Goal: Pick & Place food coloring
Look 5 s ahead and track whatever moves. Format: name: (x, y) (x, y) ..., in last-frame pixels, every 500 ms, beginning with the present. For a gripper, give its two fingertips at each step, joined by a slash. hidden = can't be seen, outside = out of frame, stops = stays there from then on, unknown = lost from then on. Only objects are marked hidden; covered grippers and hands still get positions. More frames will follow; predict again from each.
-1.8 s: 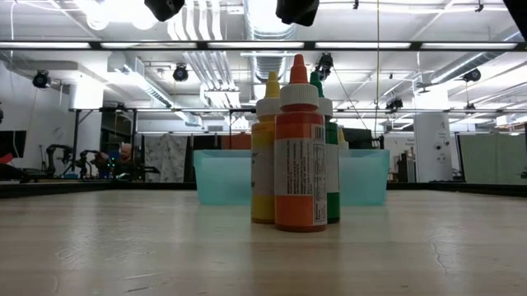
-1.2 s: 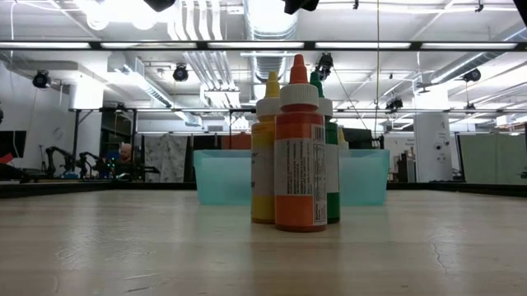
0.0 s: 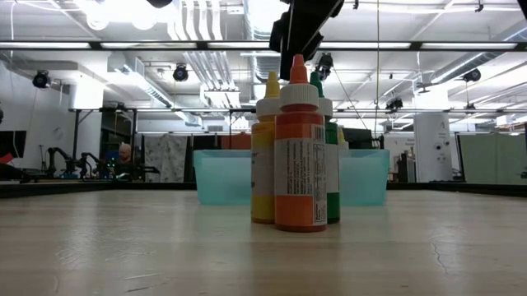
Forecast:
red food coloring bottle: hidden hidden hidden hidden hidden hidden hidden (268, 138) (271, 115) (285, 98) (311, 94)
robot's right gripper: (293, 54)/(285, 76) (294, 72)/(284, 93) (287, 75)/(277, 96) (287, 99)/(278, 117) (290, 108)/(281, 123) (292, 114)/(283, 129) (292, 116)/(286, 125) (289, 115)/(284, 122) (269, 61)/(268, 70) (283, 71)/(282, 77) (311, 59)/(310, 65)

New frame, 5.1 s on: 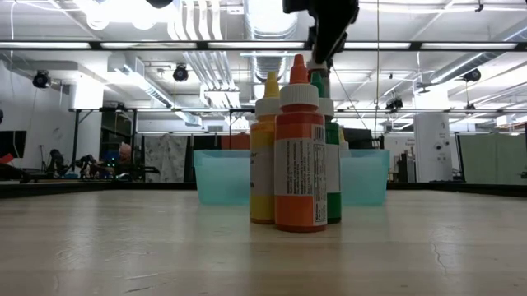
red food coloring bottle: (318, 94) (344, 112) (348, 119) (348, 137) (349, 152) (349, 157) (349, 162) stops
robot's right gripper: (317, 64)/(316, 69) (346, 89)/(346, 93) (346, 95)/(346, 99) (345, 112)/(345, 115) (344, 127)/(344, 130) (349, 140)/(350, 143) (349, 141)/(351, 144) (347, 132)/(350, 137) (328, 79)/(330, 90) (333, 66)/(333, 68) (320, 36)/(320, 36)

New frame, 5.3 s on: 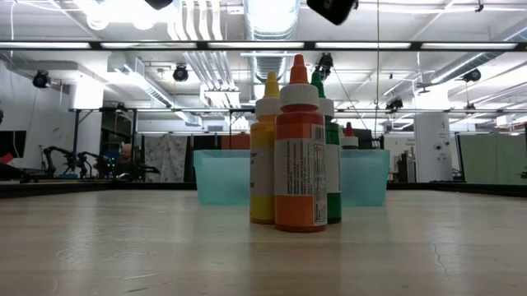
robot's right gripper: outside outside outside outside outside outside/(320, 28) (342, 26)/(319, 53) (326, 23)/(305, 48) (326, 57)/(304, 78) (333, 93)/(310, 109) (323, 101)/(301, 116)

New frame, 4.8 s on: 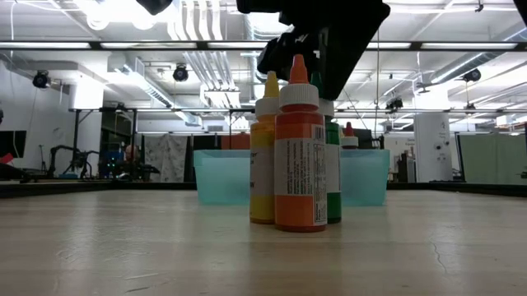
green food coloring bottle: (319, 155) (319, 155) (362, 170) (416, 188) (470, 207) (473, 207) stops
robot's right gripper: (327, 100)/(304, 115) (322, 103)/(304, 116) (323, 106)/(312, 114) (322, 51)/(320, 54) (317, 54)/(317, 54) (331, 46)/(330, 50) (357, 36)/(355, 66) outside/(441, 22) outside outside outside

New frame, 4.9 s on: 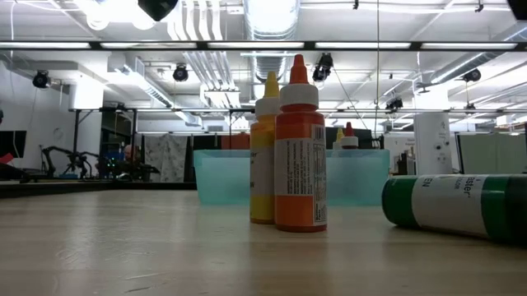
green food coloring bottle: (475, 206) (475, 206) (475, 206) (475, 206) (475, 206) (475, 206) (475, 206) (443, 155) (363, 27) hidden hidden

